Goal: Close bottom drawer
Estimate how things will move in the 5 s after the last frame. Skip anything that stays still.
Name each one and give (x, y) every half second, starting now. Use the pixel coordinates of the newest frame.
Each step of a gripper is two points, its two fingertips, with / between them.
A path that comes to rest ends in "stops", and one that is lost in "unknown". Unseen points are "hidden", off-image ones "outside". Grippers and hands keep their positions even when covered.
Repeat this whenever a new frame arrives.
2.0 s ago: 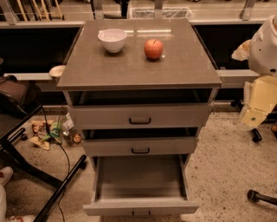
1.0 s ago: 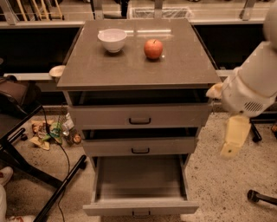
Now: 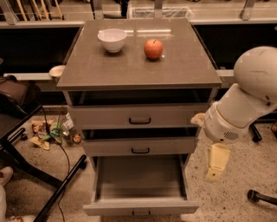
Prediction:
robot gripper with yellow fingers: (191, 121)/(210, 180) (184, 134)/(202, 190) (178, 147)/(194, 200) (173, 157)/(188, 208) (171, 162)/(185, 211) (168, 172)/(183, 218) (166, 183)/(182, 220) (166, 184)/(182, 220) (167, 194)/(181, 220) (170, 213)/(175, 220) (171, 219)/(173, 220)

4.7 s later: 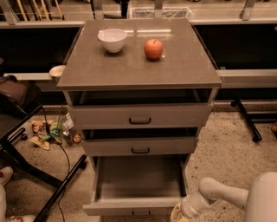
grey bottom drawer: (141, 186) (141, 186) (141, 186) (141, 186) (141, 184) (140, 181) (140, 179) (140, 173) (140, 171) stops
robot gripper with yellow fingers: (171, 219)/(174, 220) (171, 219)/(173, 220) (171, 219)/(173, 220) (170, 216)/(172, 220) (169, 212)/(171, 217) (168, 206)/(171, 217) (166, 199)/(170, 217) (167, 187)/(178, 220) (168, 183)/(176, 211) (169, 185)/(174, 200) (170, 186)/(171, 189)

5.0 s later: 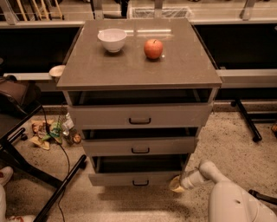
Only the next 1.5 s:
robot gripper with yellow fingers: (170, 186)/(171, 189) (169, 182)/(171, 192) (169, 178)/(171, 194) (168, 175)/(171, 195)

